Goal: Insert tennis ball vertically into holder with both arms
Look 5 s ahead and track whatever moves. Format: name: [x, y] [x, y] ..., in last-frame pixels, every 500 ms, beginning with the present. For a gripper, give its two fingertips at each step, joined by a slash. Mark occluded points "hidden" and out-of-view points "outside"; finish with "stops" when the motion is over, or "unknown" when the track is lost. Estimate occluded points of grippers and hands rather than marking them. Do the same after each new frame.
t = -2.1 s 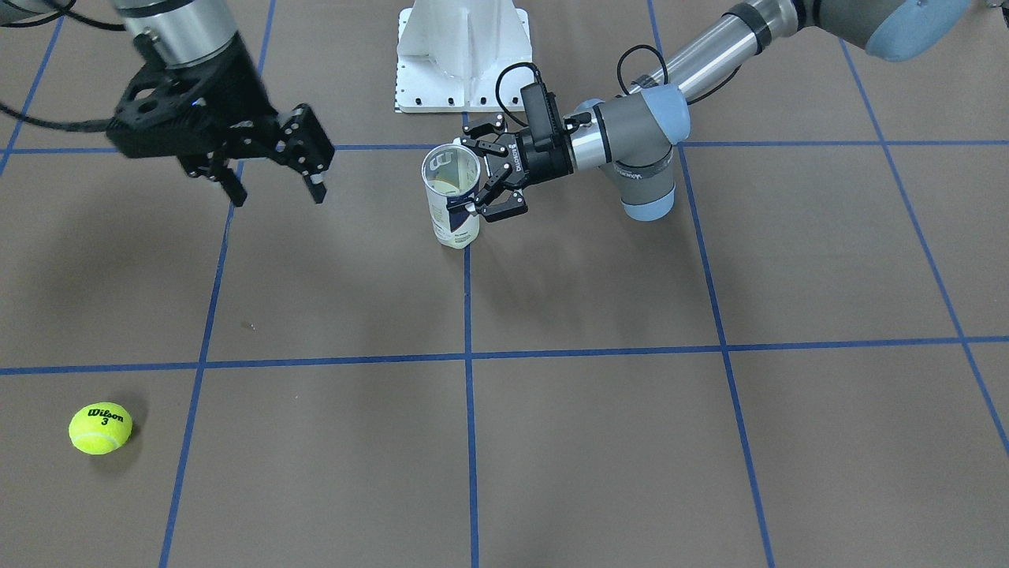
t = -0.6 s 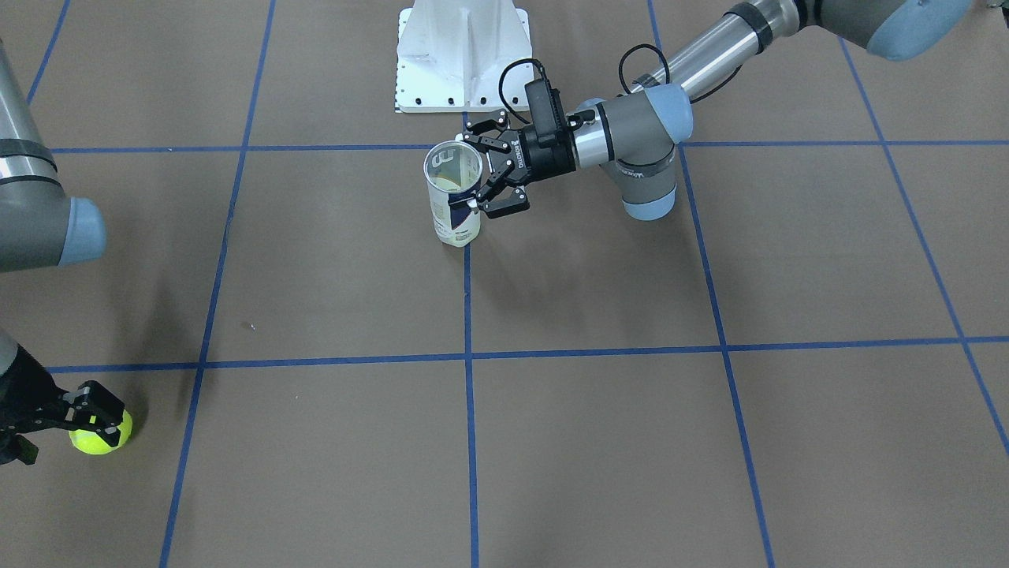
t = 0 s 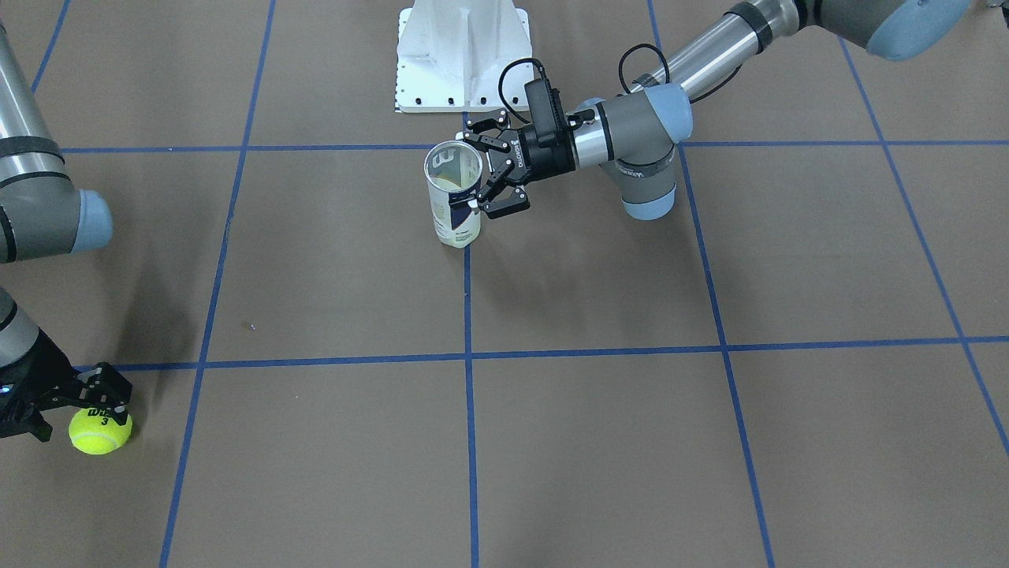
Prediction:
yellow tennis ball: [101, 428] [101, 428] [101, 428] [102, 423] [131, 372] [218, 243] [291, 190] [364, 137] [406, 118] [426, 123] [441, 124]
robot's right gripper: [123, 426]/[52, 443] [132, 424]/[61, 440] [133, 429]/[69, 444] [125, 429]/[73, 442] [163, 358]/[109, 368] [250, 239]/[200, 246] [365, 144]/[319, 152] [423, 114]/[376, 122] [447, 119]/[401, 124] [454, 125]/[408, 129] [465, 126]/[419, 130]

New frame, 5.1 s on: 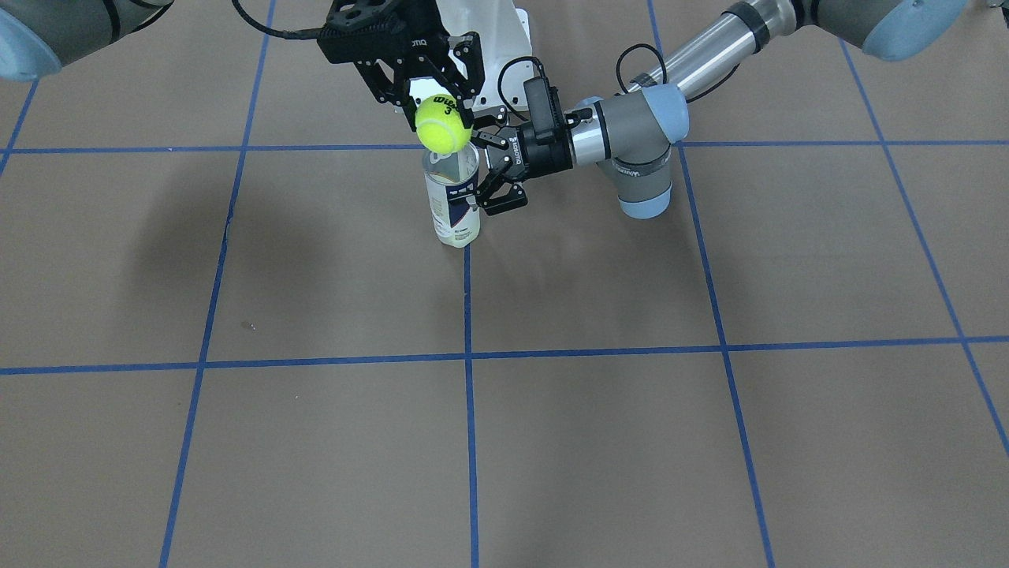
robot's left gripper: [448, 202]/[439, 152] [448, 202]/[439, 152] [449, 202]/[439, 152] [448, 201]/[439, 150] [450, 193]/[441, 139] [445, 171]/[438, 116] [440, 142]/[433, 83] [471, 162]/[459, 100] [567, 218]/[540, 153] [760, 315]/[701, 257] [981, 393]/[894, 355]
robot's right gripper: [467, 126]/[421, 130] [477, 120]/[412, 127] [476, 117]/[411, 124] [431, 138]/[361, 148] [351, 174]/[275, 183] [308, 208]/[228, 216] [190, 279]/[101, 288] [42, 311]/outside outside outside outside

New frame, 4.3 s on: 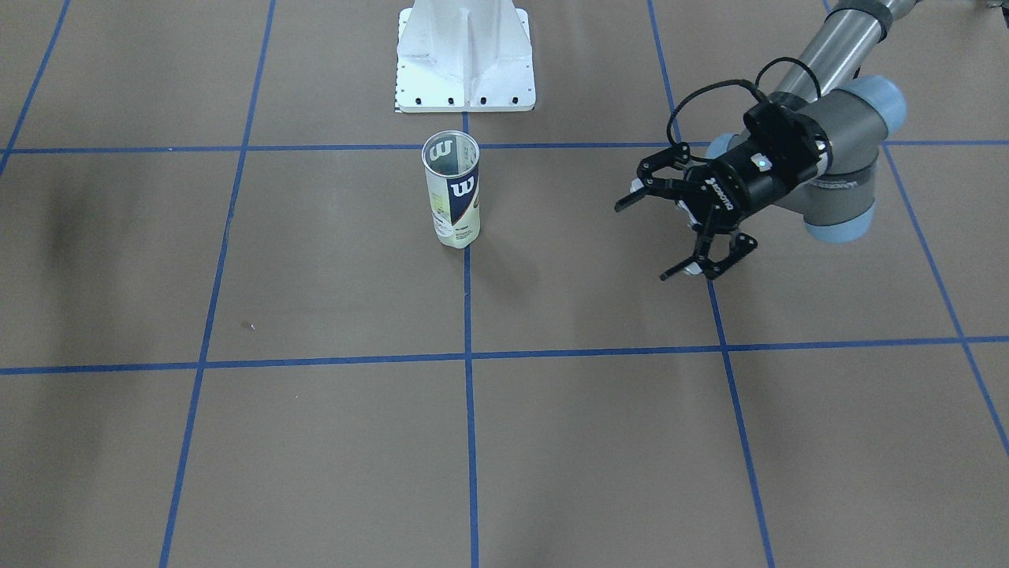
robot's left gripper: [661, 271]/[618, 209] [893, 365]/[814, 316] outside/[950, 384] outside outside outside outside outside outside outside outside

